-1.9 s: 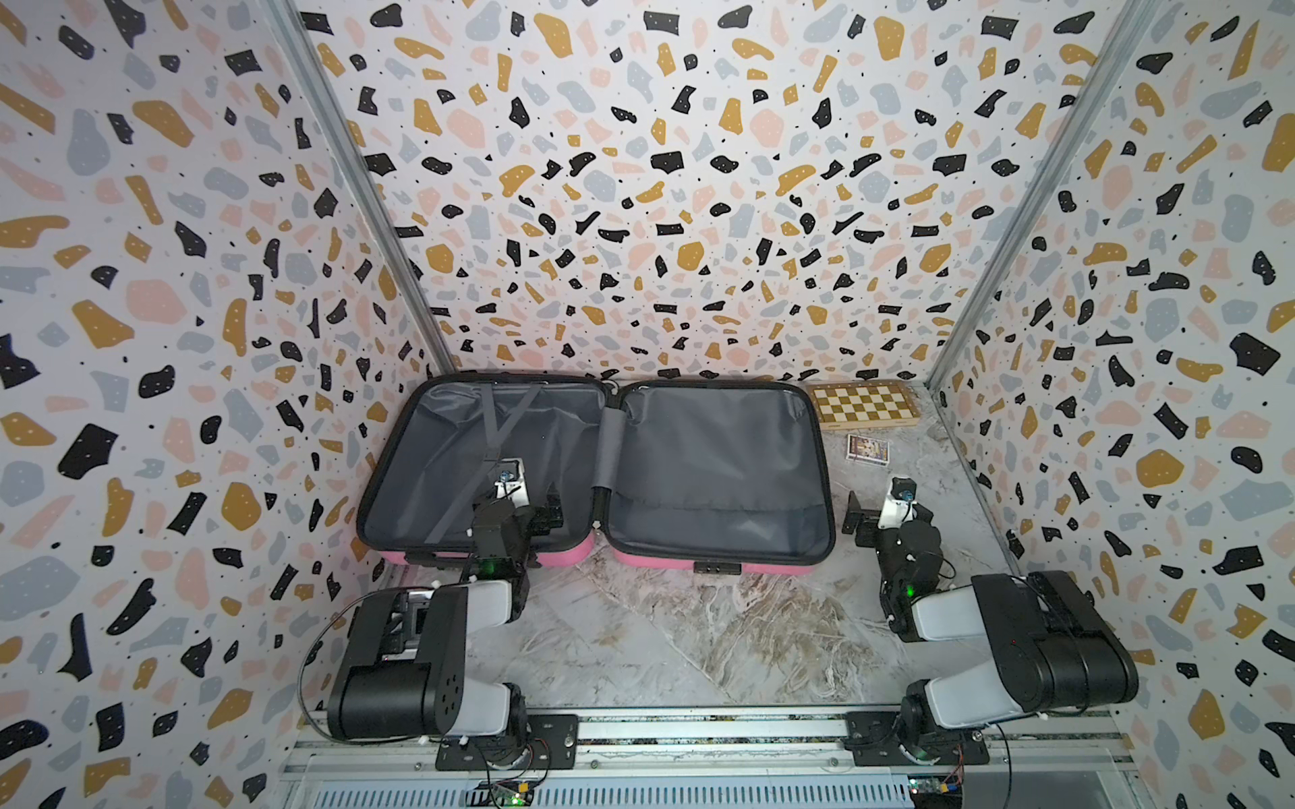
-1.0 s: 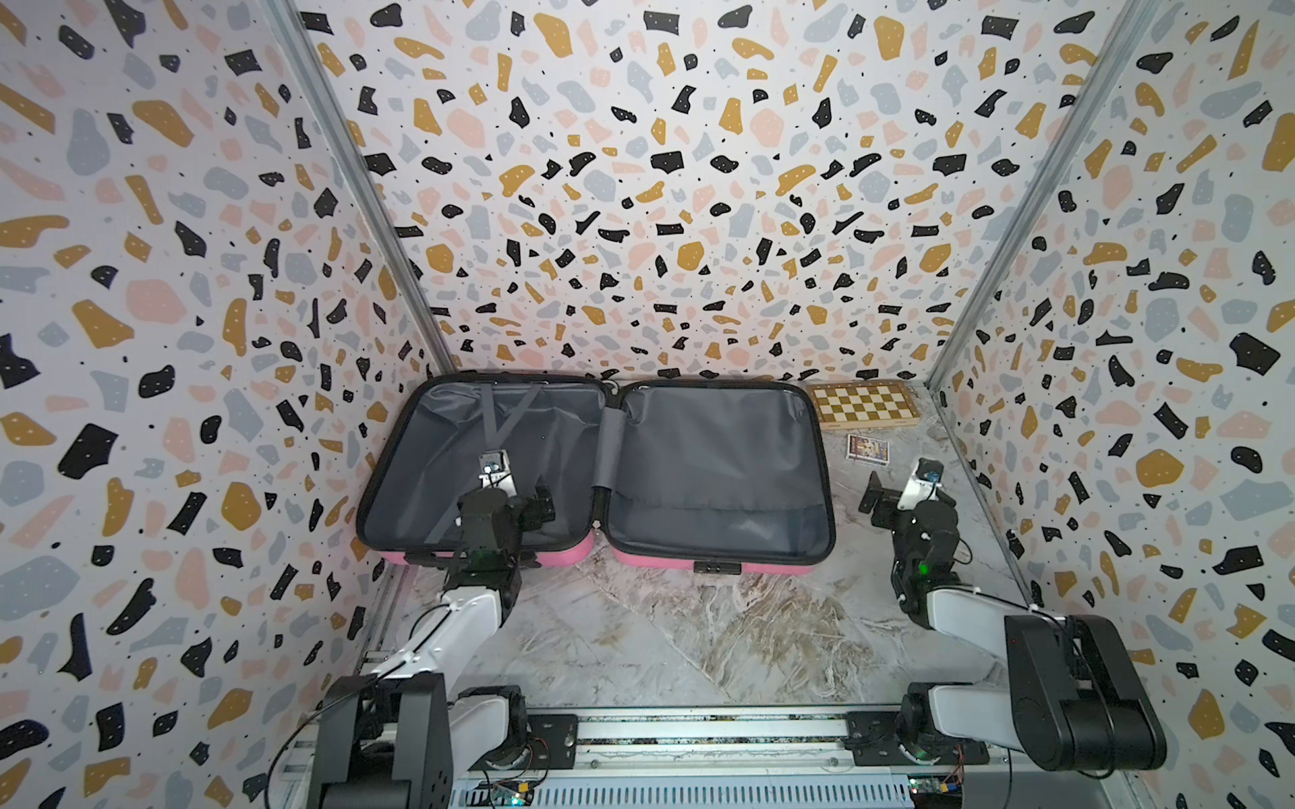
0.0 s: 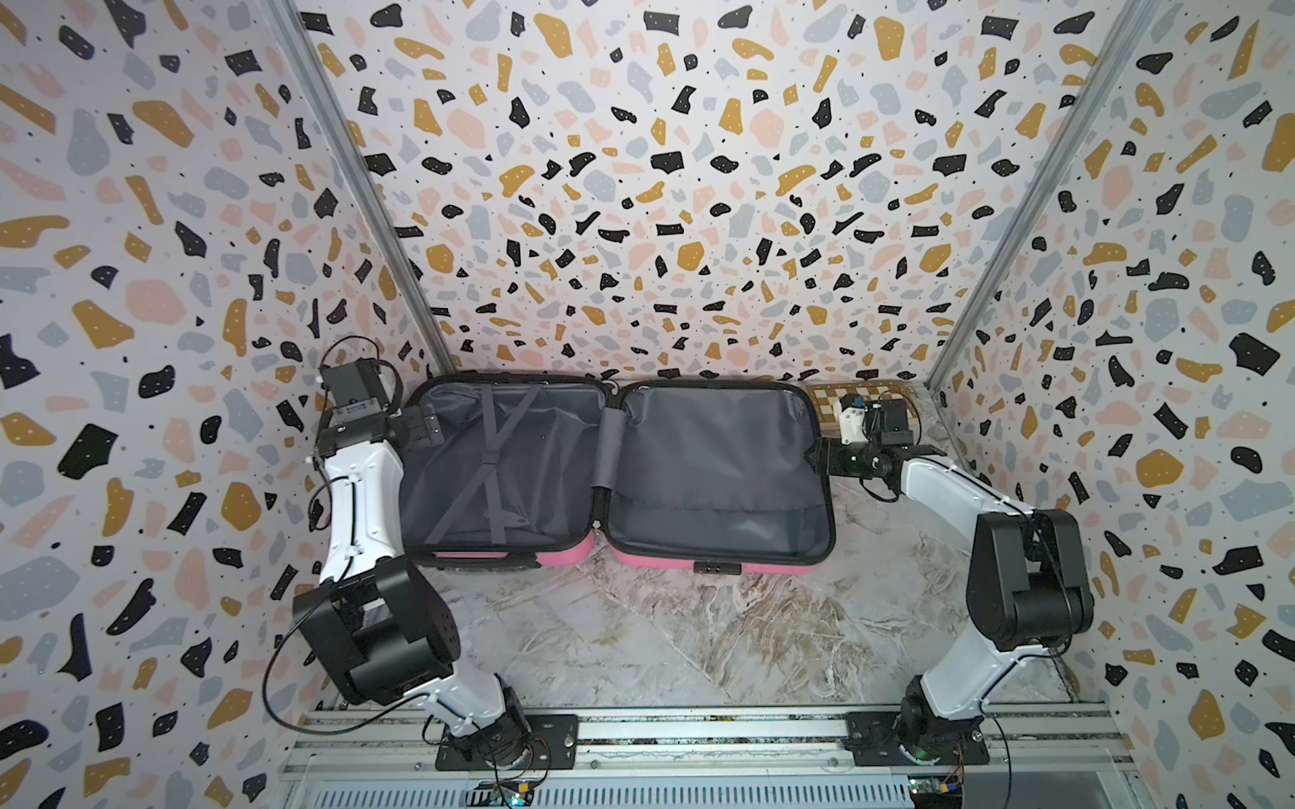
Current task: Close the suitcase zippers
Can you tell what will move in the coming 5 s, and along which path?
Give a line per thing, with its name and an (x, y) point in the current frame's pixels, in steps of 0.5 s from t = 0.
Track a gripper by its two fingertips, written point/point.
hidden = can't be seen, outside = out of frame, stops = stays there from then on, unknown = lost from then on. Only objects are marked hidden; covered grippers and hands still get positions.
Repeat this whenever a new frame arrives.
pink hard-shell suitcase: (597, 473) (601, 473) (609, 473) (612, 473) (617, 469) (623, 449) (639, 437) (611, 439) (609, 466) stops
robot's left gripper: (371, 441)/(428, 426) (360, 457)/(413, 443) (368, 463)/(404, 451) (388, 474)/(403, 468) (396, 461)/(398, 461) (410, 371)/(413, 371) (491, 311)/(494, 312) (614, 317)/(615, 318) (714, 399)/(727, 416) (702, 475)/(722, 496) (672, 585)/(691, 600)
robot's right gripper: (807, 454)/(834, 457) (824, 454)/(828, 454) (830, 453)/(833, 453) (830, 453)/(833, 453) (831, 452)/(834, 452) (827, 450)/(830, 451) (816, 455)/(818, 456) (752, 471)/(755, 472) (737, 479)/(739, 481) (725, 483)/(739, 490) (738, 440)/(761, 442)

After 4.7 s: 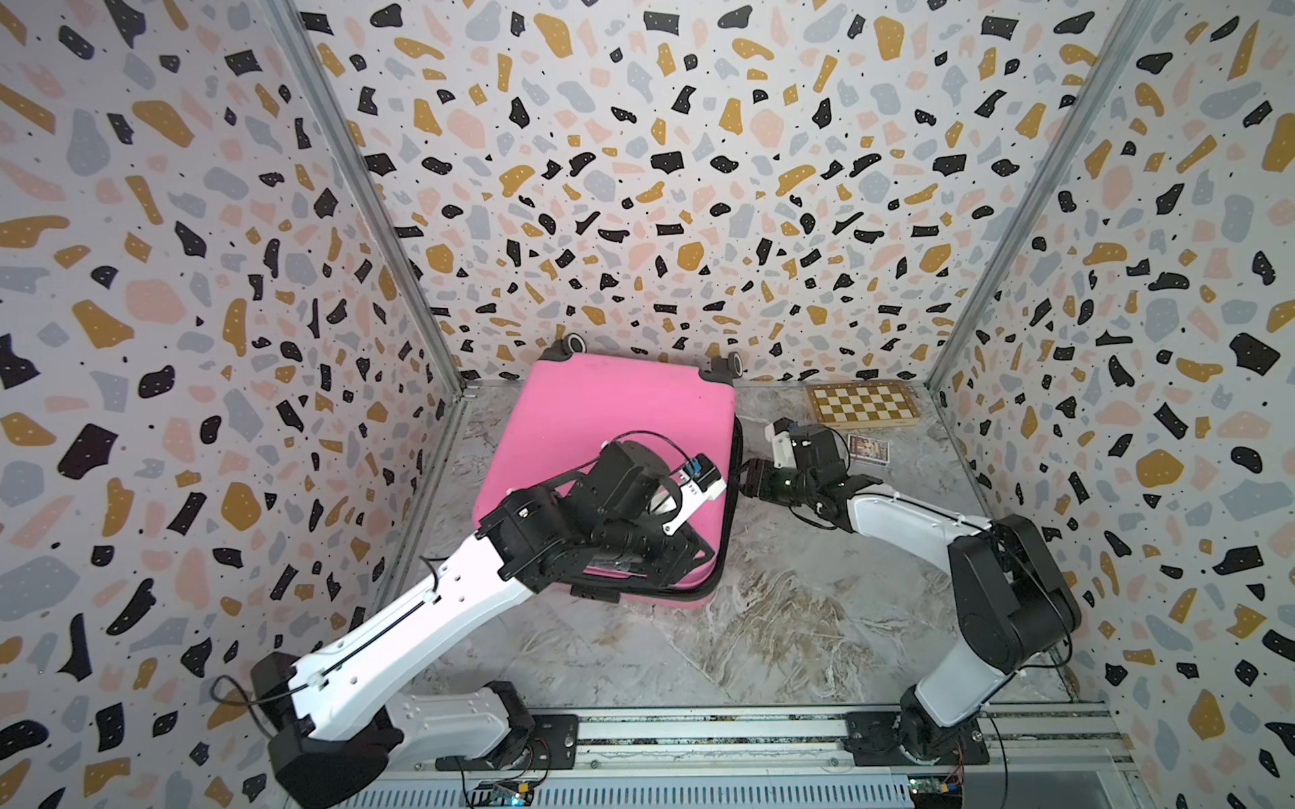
robot's left gripper: (693, 535)/(711, 556) (649, 599)/(669, 609) (585, 586)/(609, 588) (545, 565)/(571, 559) (518, 530)/(561, 511) (535, 533)/(565, 499) (551, 528)/(564, 511) (502, 507)/(517, 495) (497, 477)/(512, 471) (522, 431)/(536, 430) (515, 359)/(553, 364)
robot's right gripper: (729, 476)/(750, 482) (732, 396)/(755, 394) (710, 352)/(734, 348) (733, 372)/(757, 368) (747, 390)/(772, 386) (765, 398)/(790, 396) (779, 386)/(806, 384) (817, 387)/(847, 387) (814, 399)/(842, 396) (759, 457)/(782, 448) (718, 516)/(737, 496)

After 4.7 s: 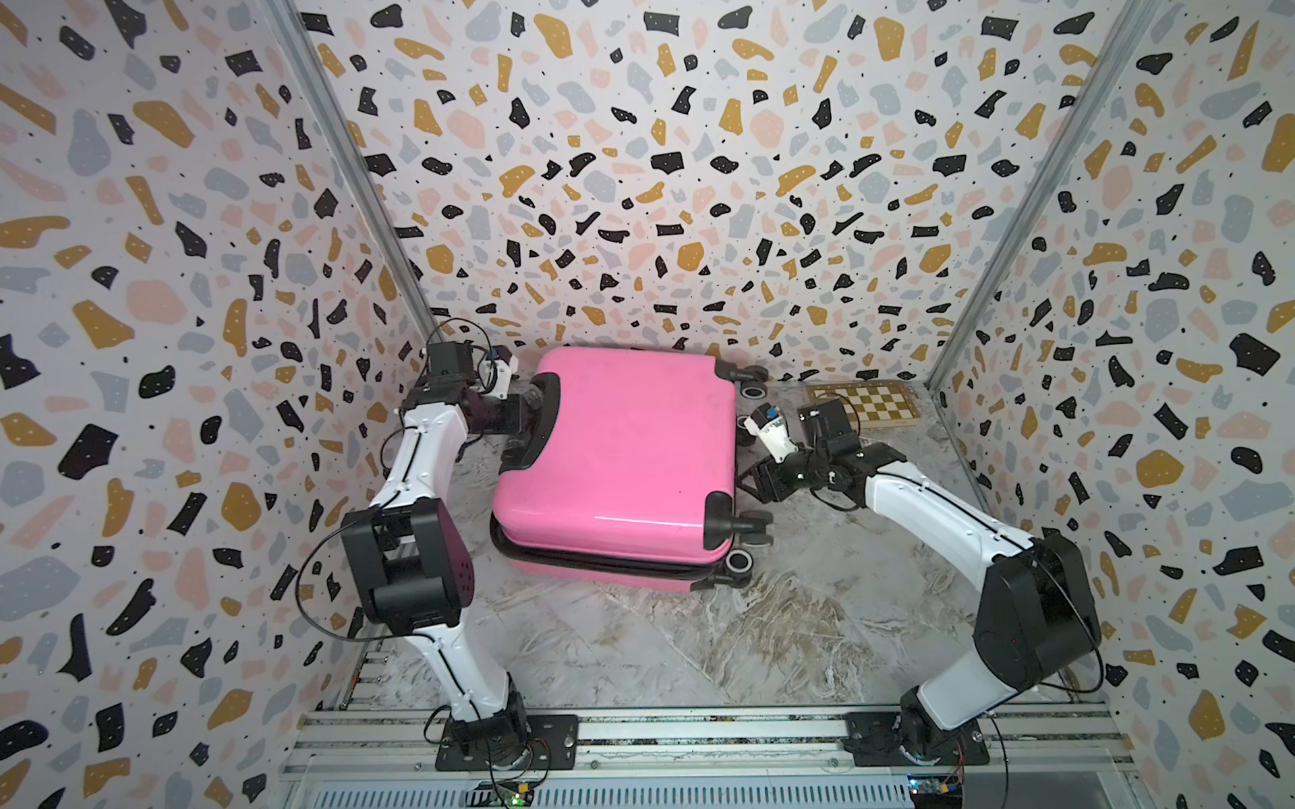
pink hard-shell suitcase: (621, 465) (618, 465) (617, 465) (617, 465) (612, 456) (596, 442) (577, 431) stops
robot's left gripper: (527, 416)/(540, 416) (505, 365)/(548, 368) (554, 511)/(569, 509) (586, 572)/(594, 569) (534, 535)/(549, 529) (474, 522)/(510, 507) (469, 532)/(517, 510) (504, 529)/(551, 514) (591, 497)/(634, 493) (644, 478)/(688, 478) (658, 482)/(700, 484)
robot's right gripper: (737, 481)/(758, 468) (708, 519)/(727, 499) (786, 397)/(808, 391) (762, 371)/(778, 365) (764, 409)/(779, 398) (740, 442)/(754, 426) (681, 484)/(692, 464) (677, 490)/(690, 470) (733, 468)/(750, 456) (700, 449)/(711, 441) (688, 461)/(697, 453)

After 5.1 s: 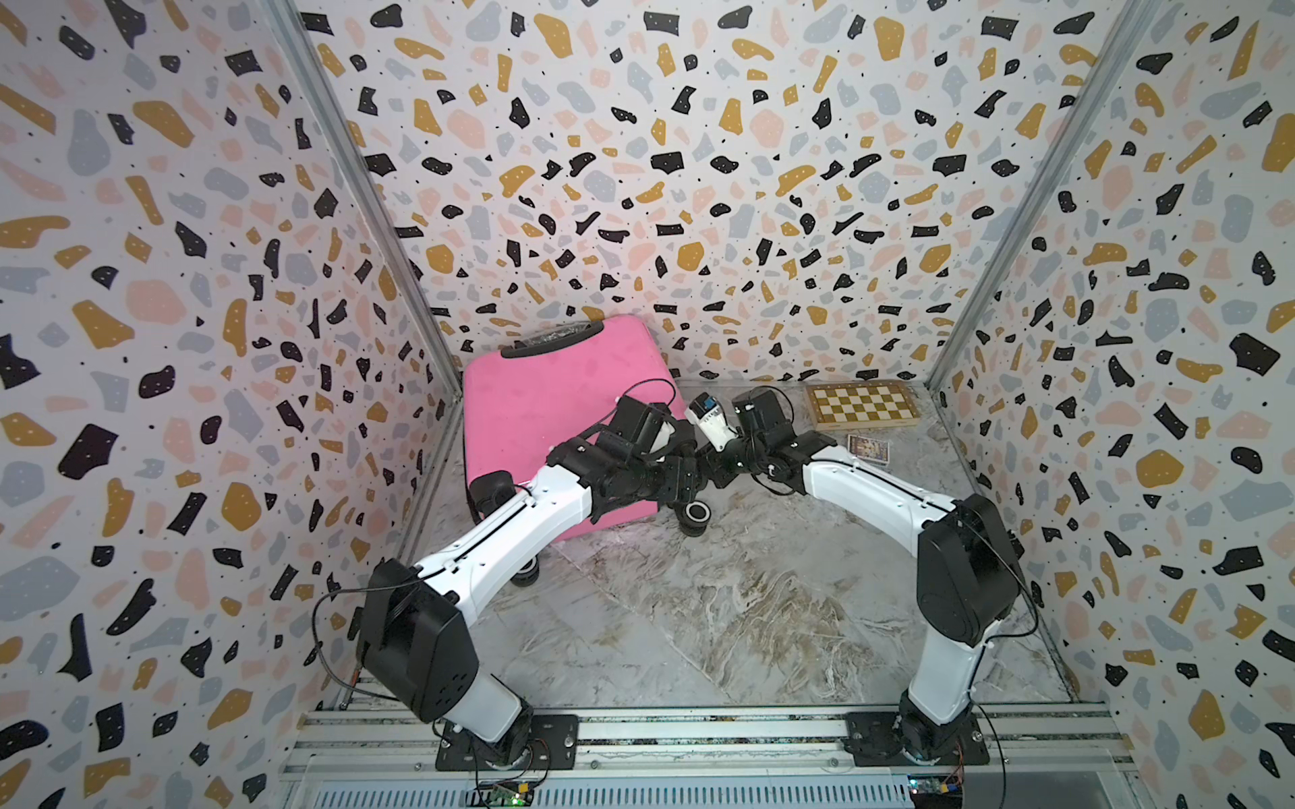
robot's left gripper: (661, 484)/(702, 486) (667, 474)/(712, 482) (673, 476)/(717, 485) (672, 476)/(712, 480) (681, 479)/(713, 484) (667, 520)/(698, 531) (663, 524)/(694, 536) (662, 528)/(693, 540) (669, 519)/(700, 530) (679, 508)/(709, 517) (686, 505)/(715, 513)
robot's right gripper: (688, 462)/(695, 457) (697, 471)/(704, 466) (702, 468)/(708, 463) (707, 479)/(714, 474) (740, 473)/(752, 468) (729, 529)/(739, 515) (693, 528)/(699, 508) (688, 517)/(690, 511) (694, 519)/(694, 518) (686, 523)/(686, 523) (675, 522)/(676, 522)

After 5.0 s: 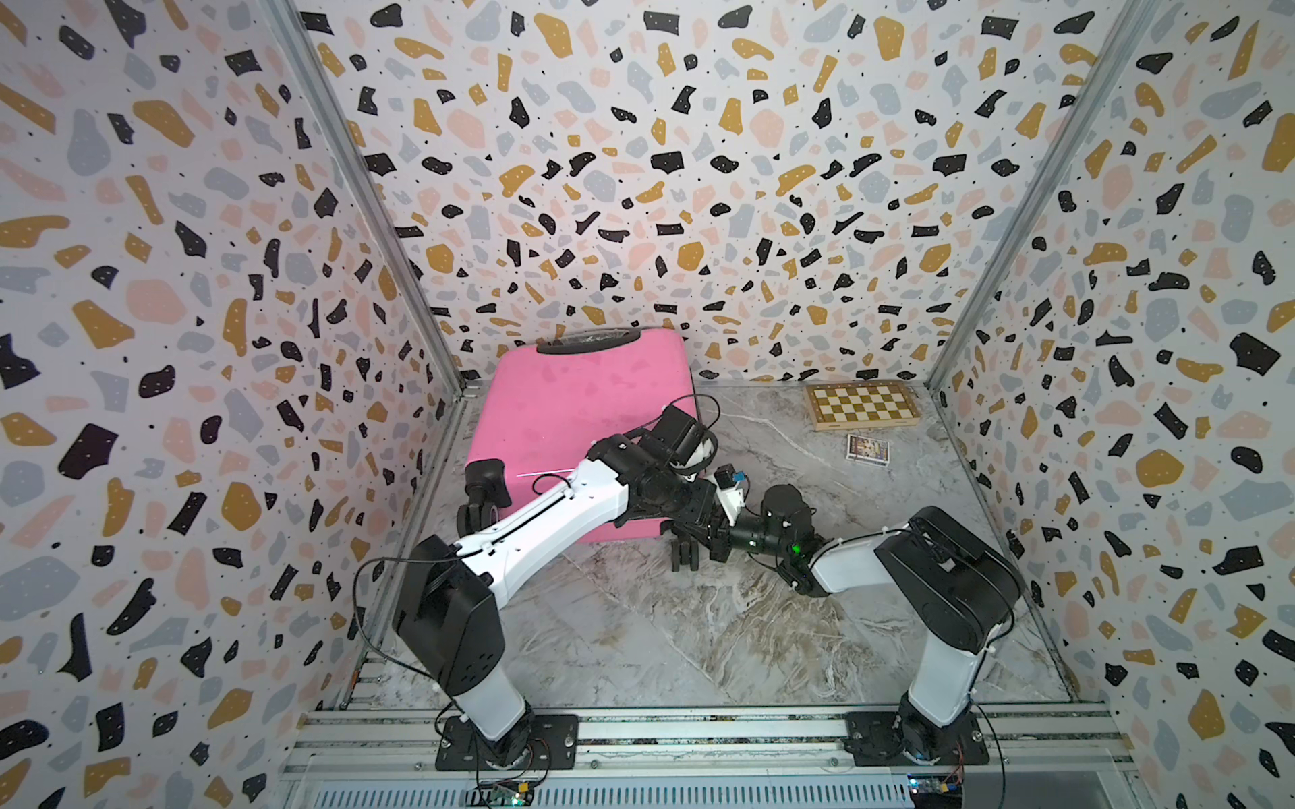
pink hard-shell suitcase: (587, 437) (587, 437) (587, 437) (587, 437) (591, 437) (613, 441) (621, 443) (624, 443) (626, 441) (629, 441) (652, 443)
robot's left gripper: (686, 505)/(715, 513) (643, 463)/(696, 487) (452, 486)/(516, 474) (451, 531)/(506, 509) (490, 523)/(521, 511) (541, 535)/(568, 523) (557, 540)/(581, 527) (567, 542)/(591, 529) (573, 538)/(596, 525) (586, 539)/(634, 530) (554, 479)/(612, 492)
robot's right gripper: (675, 522)/(676, 522) (687, 518)/(687, 518) (687, 520)/(687, 519) (685, 519)/(686, 518) (692, 514)/(693, 514) (711, 513)/(711, 513) (700, 511)/(701, 511) (675, 527)/(675, 527) (630, 546)/(631, 546) (638, 550)/(639, 550) (719, 530)/(720, 529)

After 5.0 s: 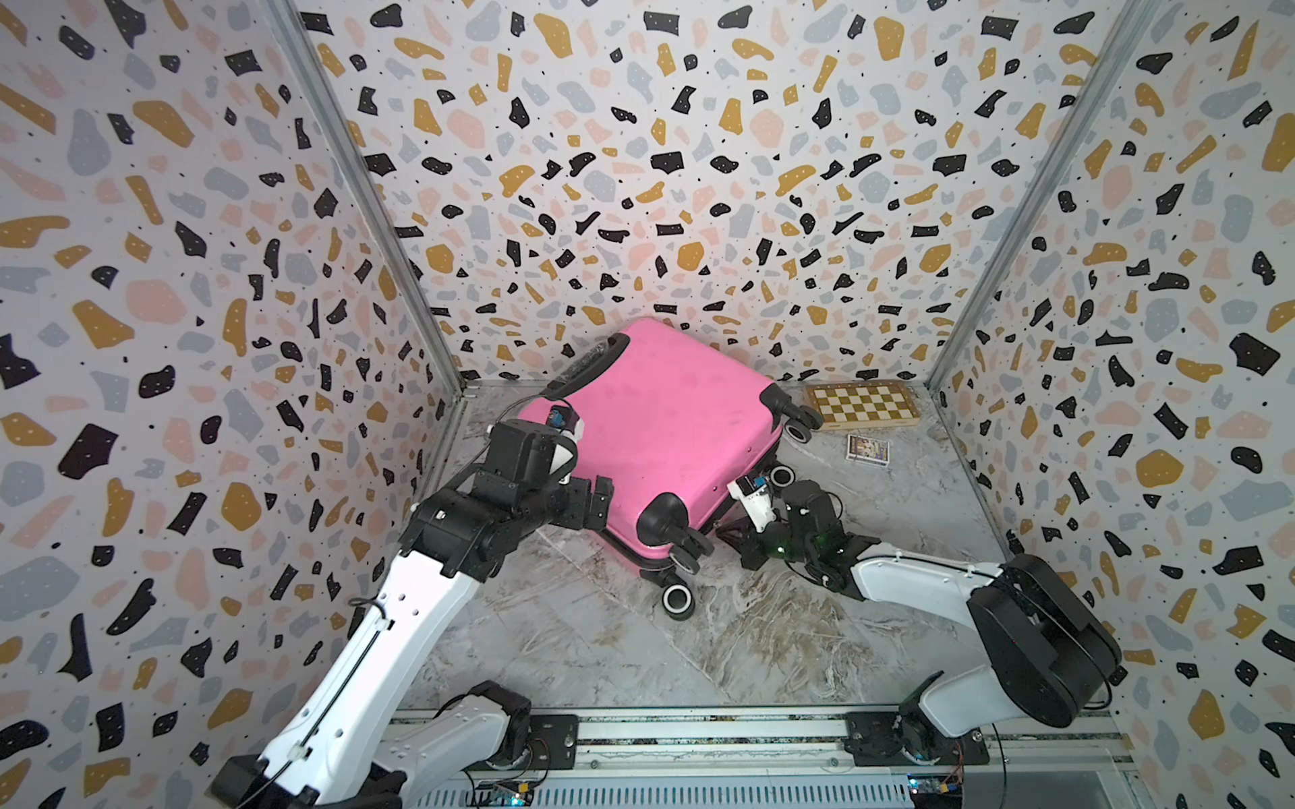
pink hard-shell suitcase: (652, 443) (656, 443) (656, 443) (658, 440) (660, 437) (660, 441) (660, 443) (662, 444) (656, 450) (632, 461) (635, 461)
robot's left gripper: (554, 479)/(612, 492) (613, 476)/(641, 531) (669, 479)/(670, 538) (686, 478)/(689, 526) (682, 468)/(692, 523) (579, 392)/(630, 424) (549, 367)/(586, 369) (573, 377)/(597, 378) (567, 395)/(579, 396) (507, 474)/(536, 465) (580, 460)/(623, 491)
robot's right gripper: (719, 530)/(720, 529) (745, 519)/(746, 518) (737, 527)/(738, 526) (715, 554)/(716, 553) (704, 561)/(705, 561) (715, 564)/(716, 563) (720, 566)/(721, 566) (722, 568)/(723, 567) (733, 565)/(734, 564) (758, 527)/(759, 527) (759, 521)/(760, 521)

